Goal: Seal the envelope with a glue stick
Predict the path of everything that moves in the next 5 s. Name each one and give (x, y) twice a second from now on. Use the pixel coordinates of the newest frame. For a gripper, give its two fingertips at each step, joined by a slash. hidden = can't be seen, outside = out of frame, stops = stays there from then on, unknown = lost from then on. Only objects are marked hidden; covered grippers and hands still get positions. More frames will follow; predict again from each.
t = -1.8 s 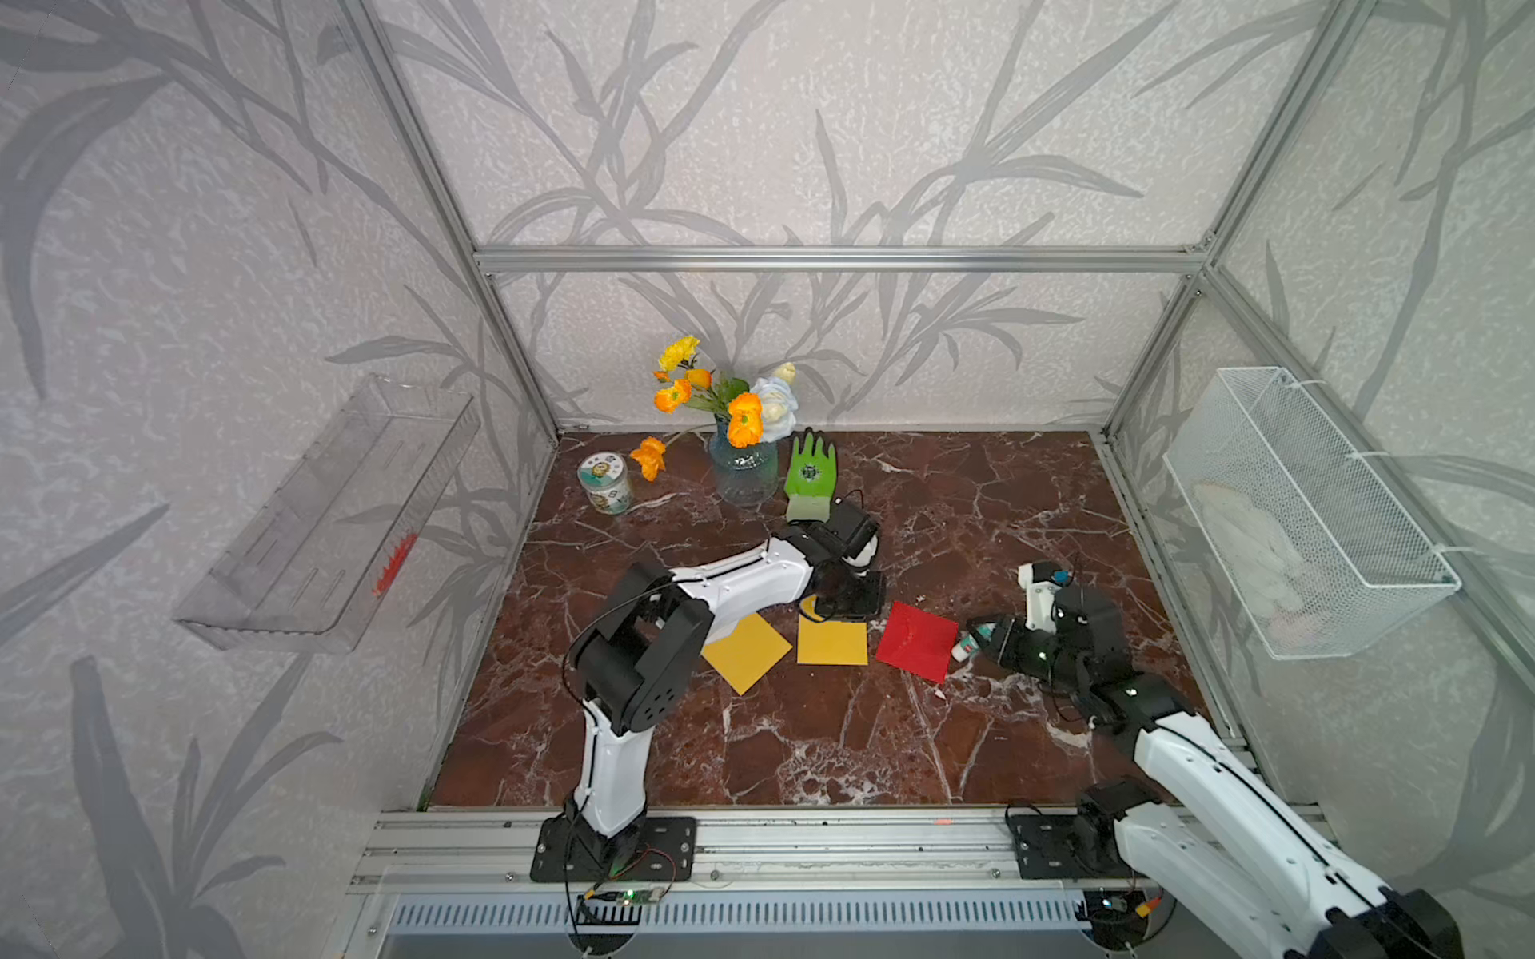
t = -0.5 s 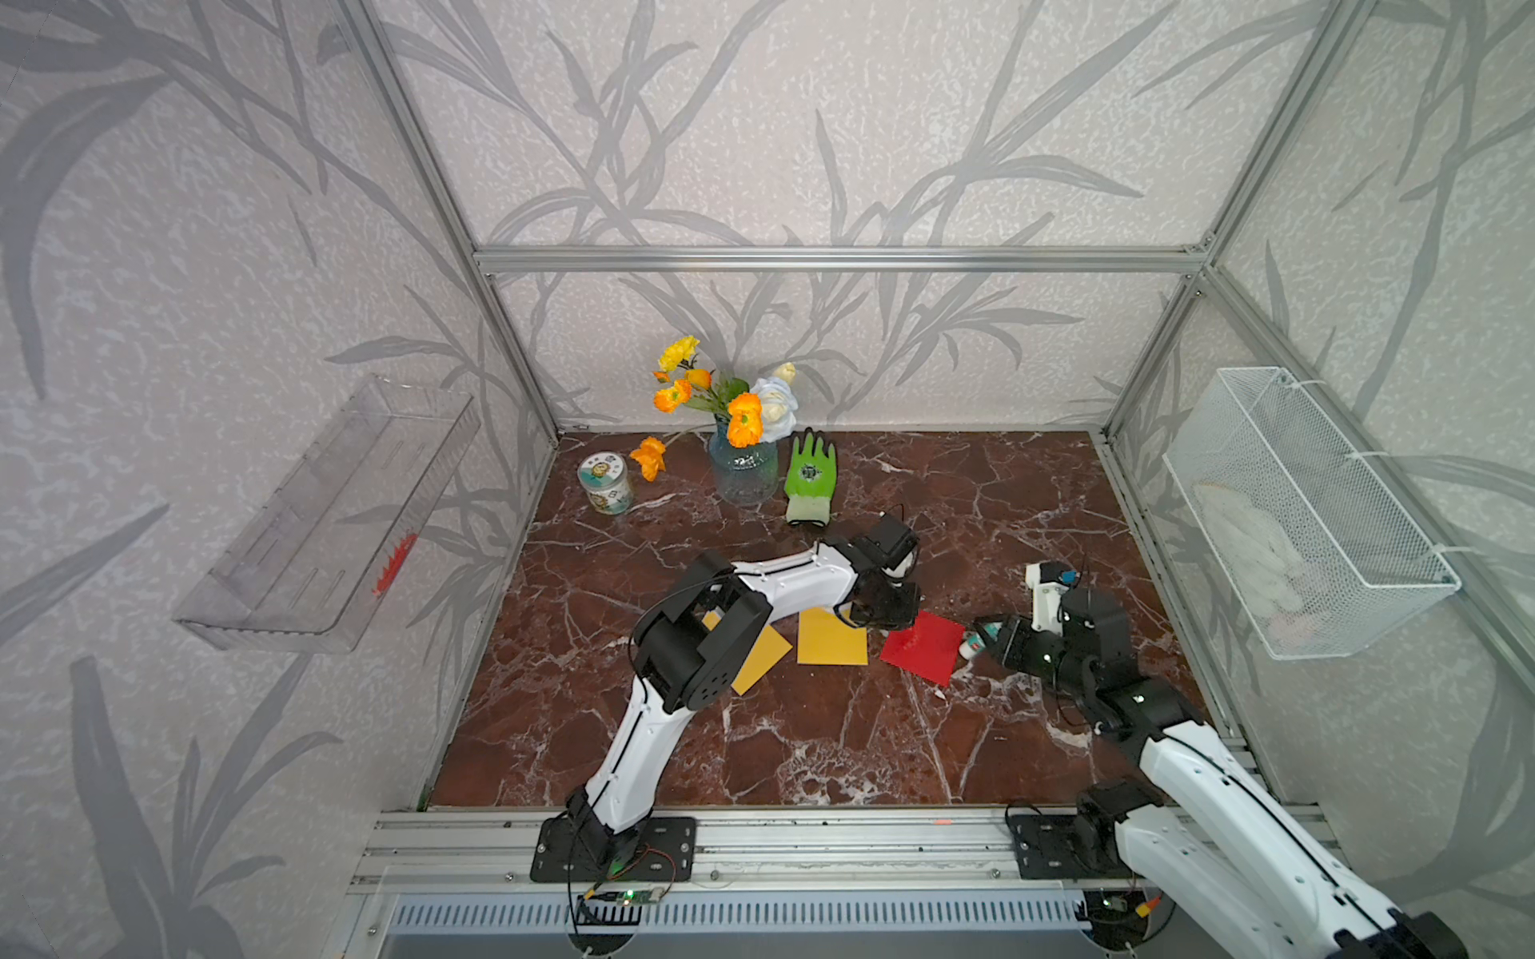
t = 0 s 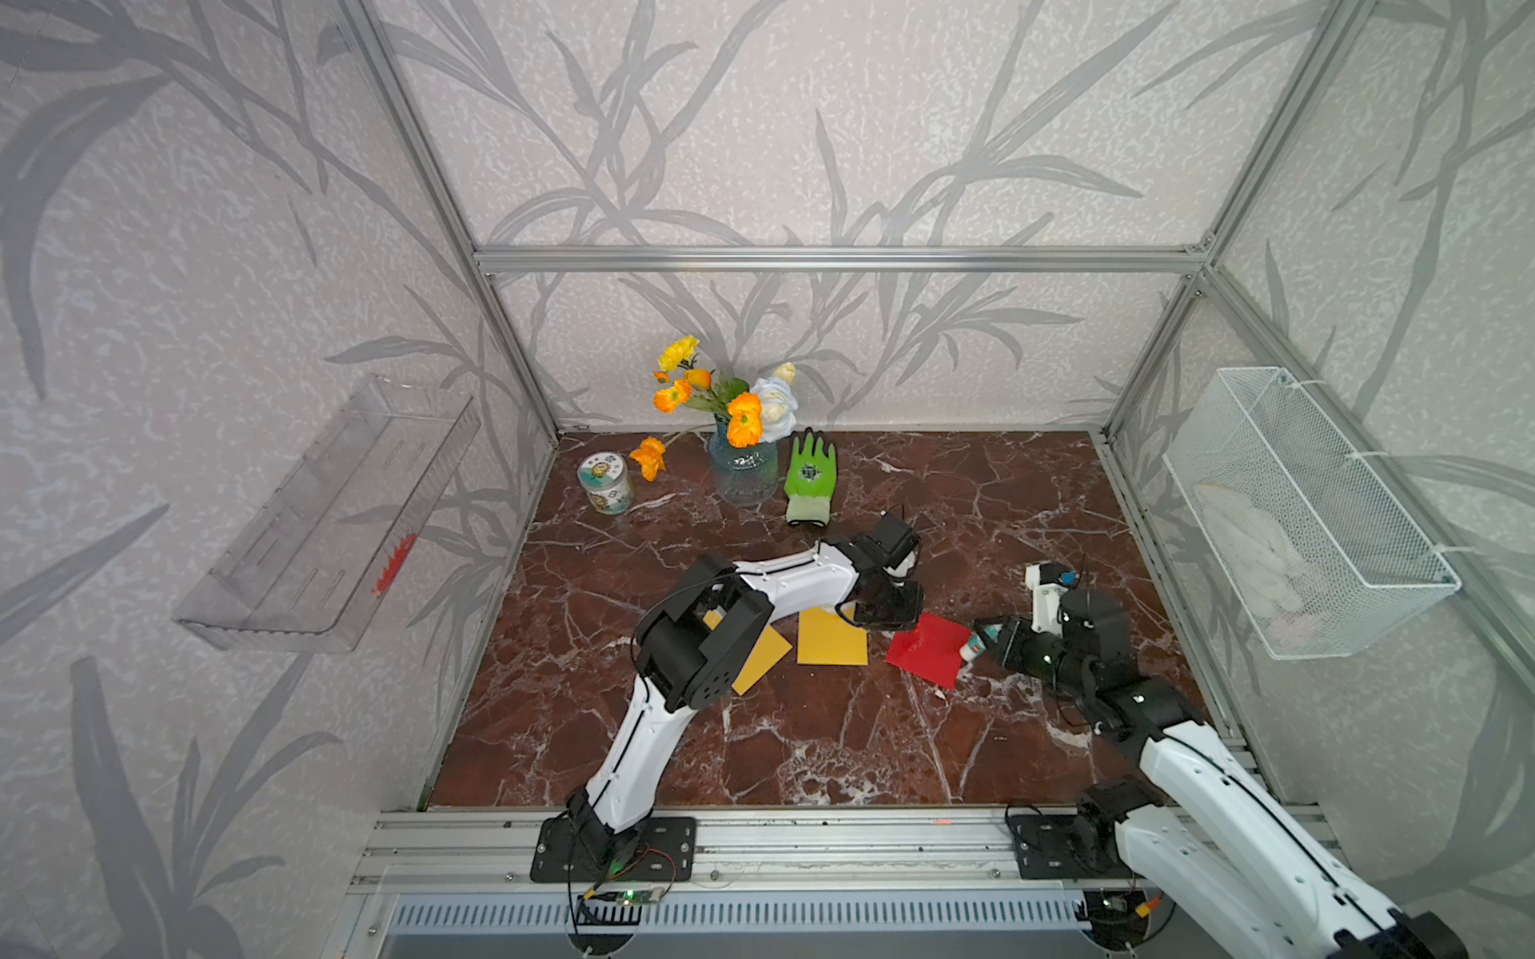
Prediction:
glue stick: (981, 640) (981, 640) (981, 640) (981, 640) (971, 638) (897, 623) hidden hidden hidden hidden hidden
robot's left gripper: (914, 627)/(916, 627) (920, 624)/(921, 624) (912, 635)/(913, 635) (913, 635)/(914, 635) (899, 603)/(903, 603) (826, 625)/(827, 625) stops
robot's right gripper: (976, 625)/(987, 628) (976, 625)/(987, 628) (976, 625)/(987, 628) (976, 625)/(986, 629) (971, 626)/(982, 629) (889, 607)/(900, 604) (832, 601)/(843, 597) (821, 588)/(833, 585) (818, 592)/(830, 587) (828, 590)/(841, 586) (838, 590)/(851, 586)

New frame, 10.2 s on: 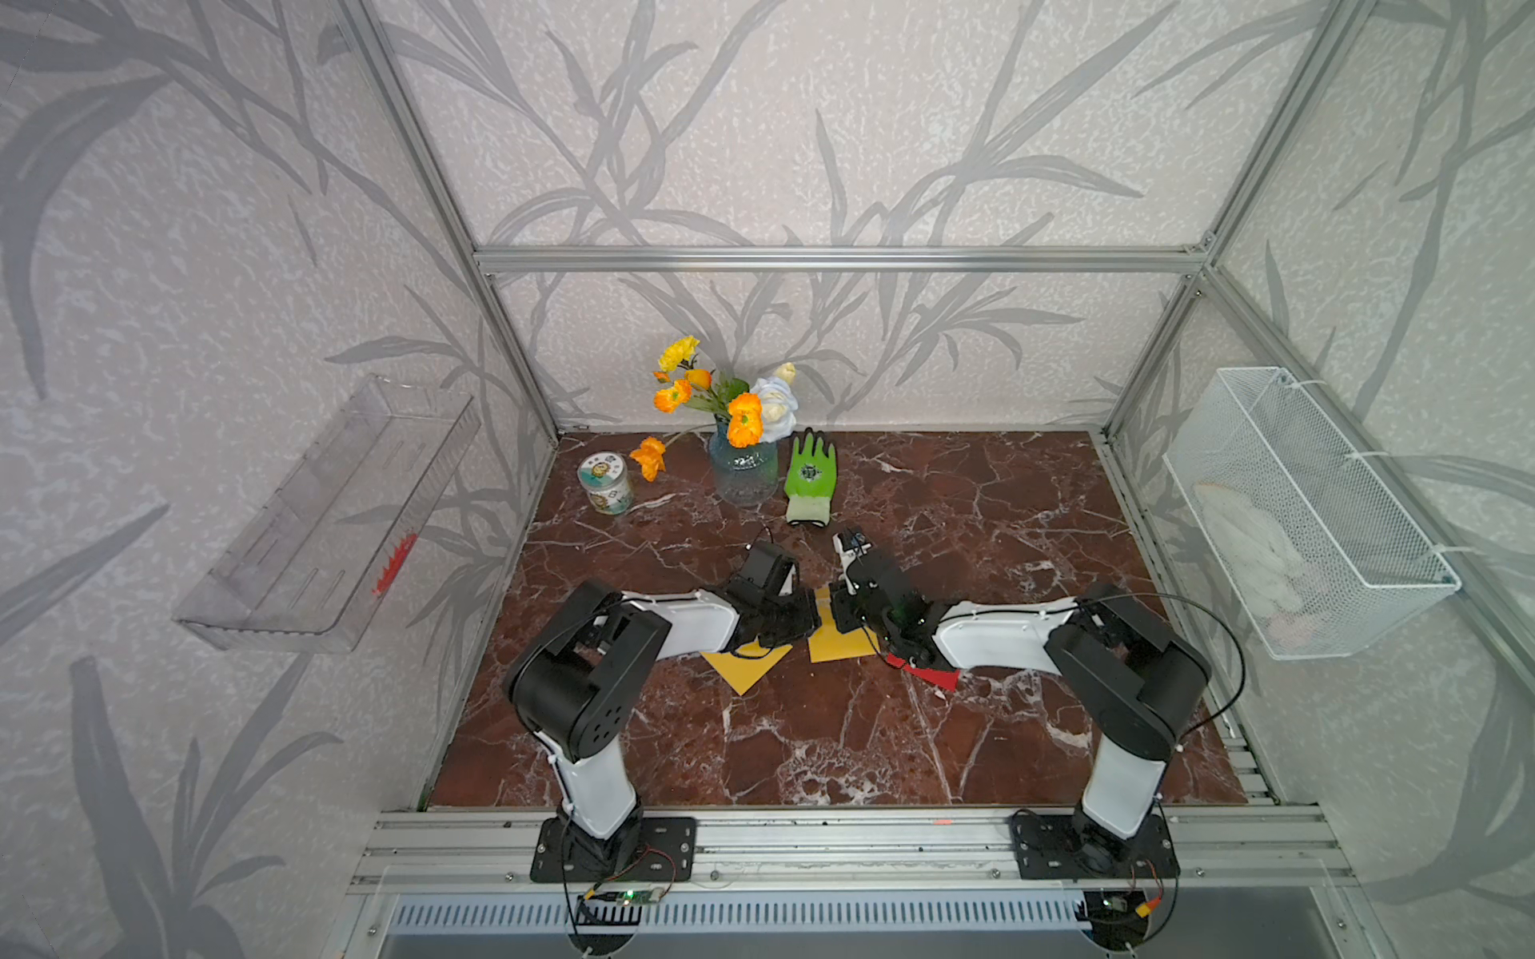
yellow envelope: (839, 623) (841, 622) (837, 626) (831, 631) (831, 634) (834, 642) (838, 650) (841, 658) stops
robot's left gripper: (817, 627)/(818, 626) (818, 627)/(819, 626) (816, 629)/(817, 628) (813, 610)/(822, 606) (812, 583)/(815, 581) (818, 592)/(820, 591) (824, 607)/(826, 606) (832, 623)/(834, 623) (828, 612)/(833, 612) (834, 621)/(838, 620) (840, 628)/(843, 627)
robot's right gripper: (832, 586)/(844, 582) (843, 582)/(855, 578) (866, 549)/(878, 548) (877, 570)/(890, 568) (888, 571)/(901, 569) (891, 580)/(904, 578) (888, 586)/(900, 584) stops

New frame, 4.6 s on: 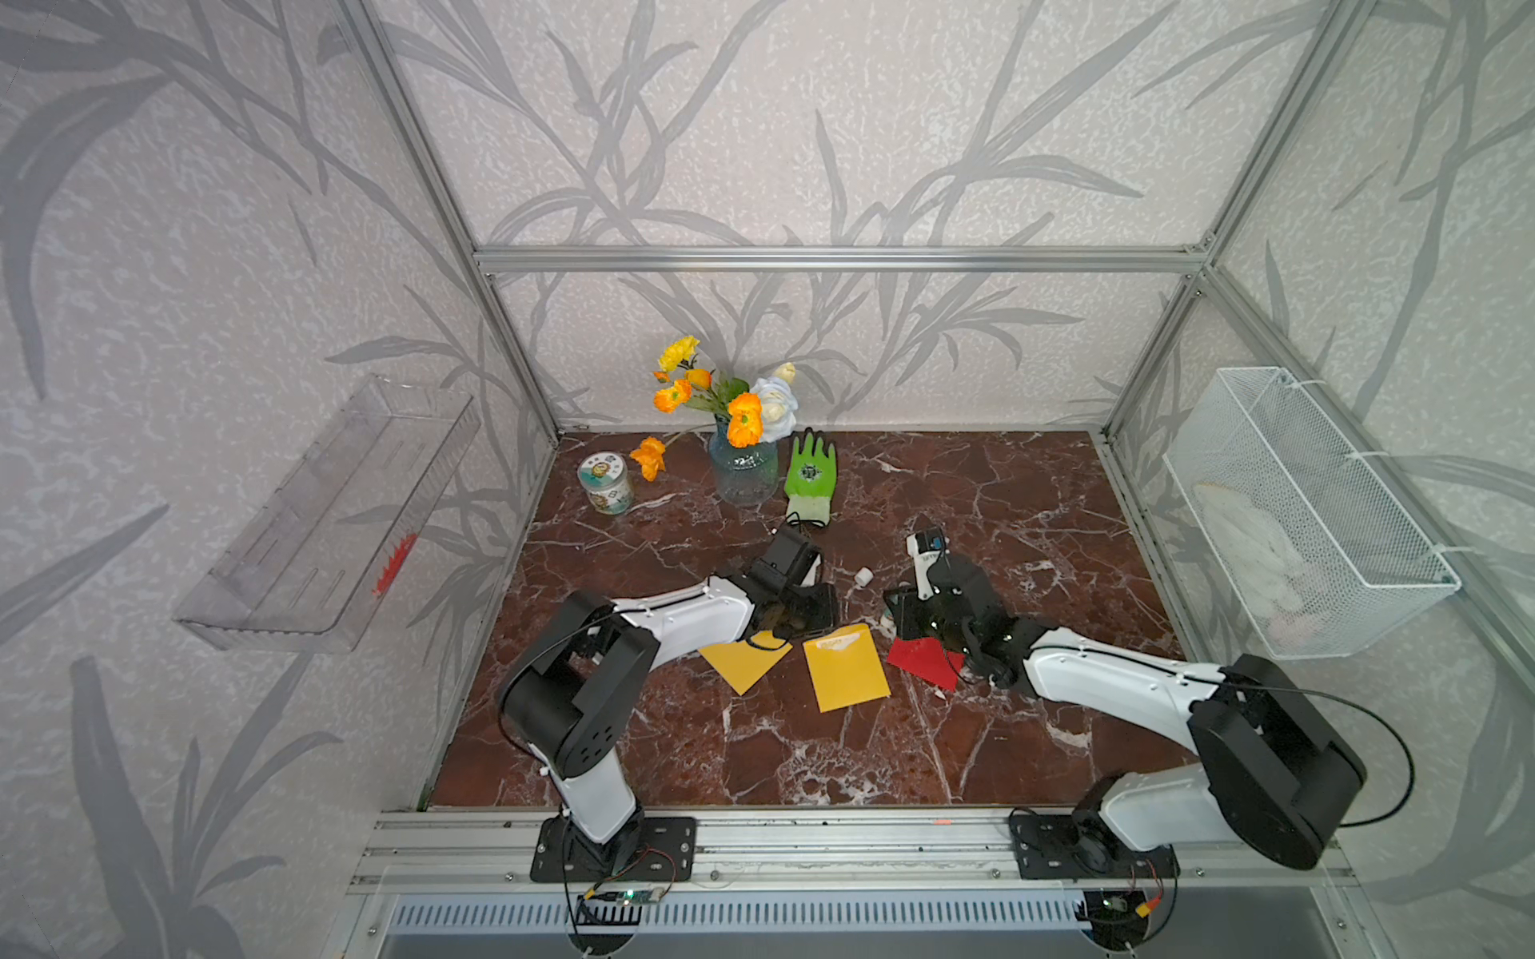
glue stick: (895, 616) (895, 619) (896, 623) (897, 626) (899, 627) (909, 631) (928, 639) (943, 645) stops
robot's right gripper: (886, 594)/(898, 593) (886, 598)/(898, 597) (888, 603)/(900, 602) (889, 606)/(901, 604) (890, 604)/(902, 603) (899, 611)/(911, 609) (929, 622)/(942, 620) stops

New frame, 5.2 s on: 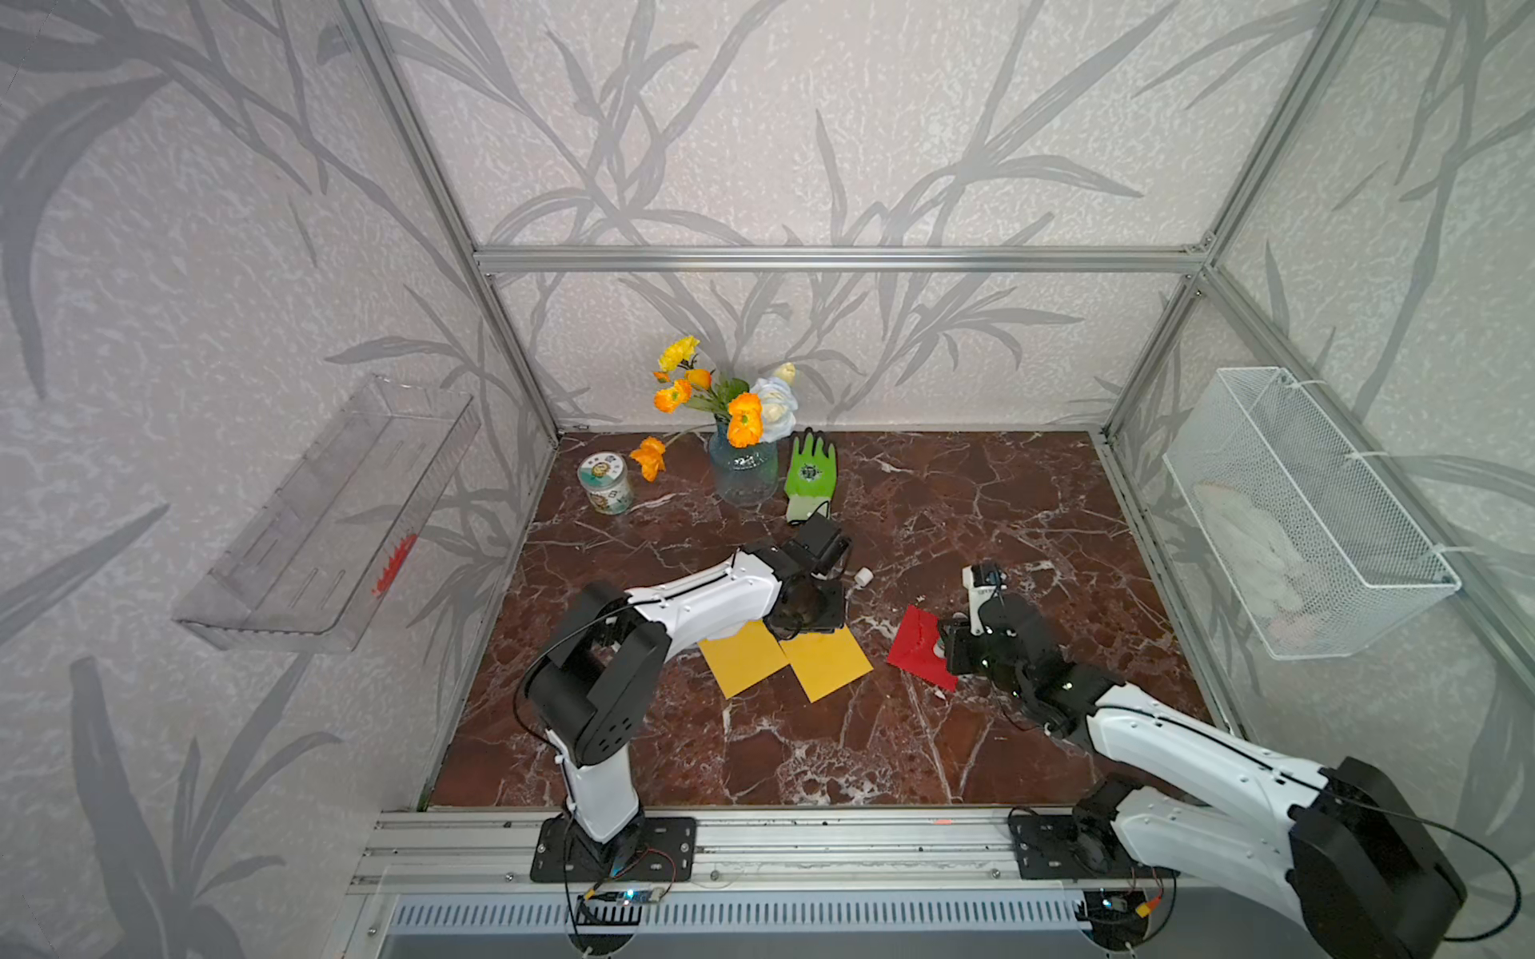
glue stick: (945, 645) (943, 647) (943, 647) (943, 647) (943, 647) (942, 648) (941, 649) (940, 650) (944, 646) (935, 638) (870, 630)
robot's left gripper: (821, 621)/(833, 621) (823, 628)/(824, 628) (825, 632)/(826, 632) (822, 634)/(823, 634) (811, 637)/(812, 637) (816, 639)/(817, 639) (817, 640)/(817, 640) (818, 648)/(819, 648) (825, 637)/(826, 637) (832, 624)/(834, 624) (783, 602)/(786, 602)
robot's right gripper: (940, 623)/(953, 623) (938, 625)/(951, 624) (938, 627)/(951, 626) (939, 627)/(952, 626) (939, 627)/(952, 626) (938, 627)/(951, 626) (937, 629)/(949, 628) (936, 630)/(949, 629) (938, 626)/(951, 625) (940, 618)/(953, 617) (904, 611)/(917, 607)

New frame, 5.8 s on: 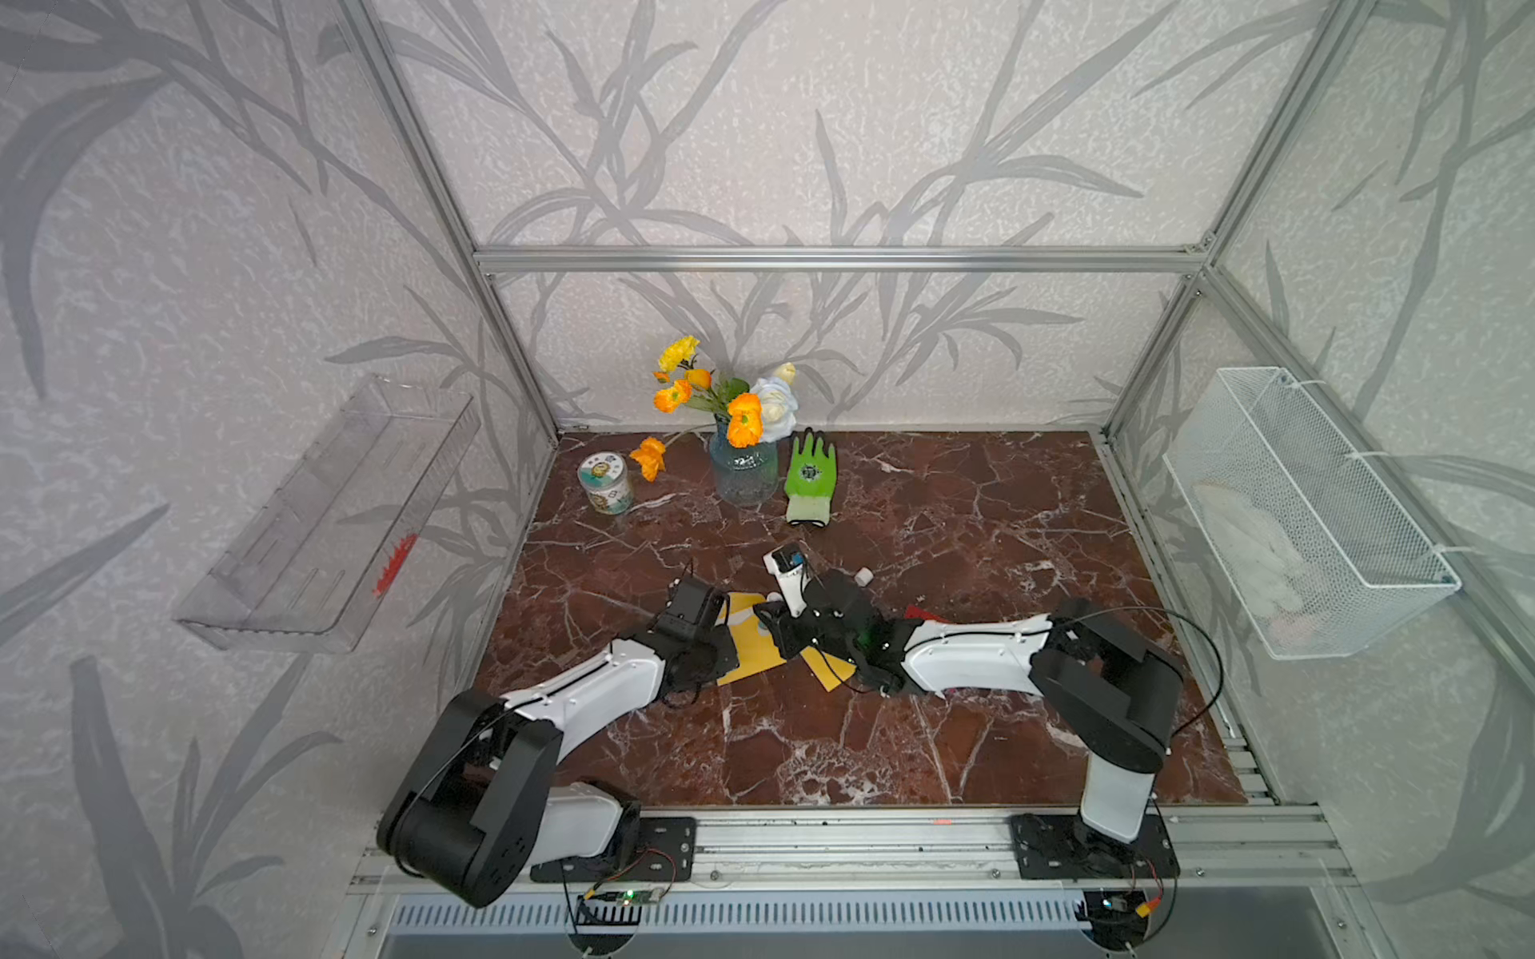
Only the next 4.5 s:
yellow envelope: (741, 638) (741, 638) (741, 638) (741, 635) (744, 632) (749, 628) (756, 625) (765, 623) (772, 633) (767, 640)
robot's right gripper: (754, 608)/(765, 601) (722, 608)/(733, 601) (720, 606)/(730, 599) (721, 607)/(731, 600) (722, 608)/(733, 601) (731, 600)/(742, 594) (739, 599)/(750, 592) (749, 598)/(761, 591) (761, 599)/(772, 593) (762, 604)/(772, 598)

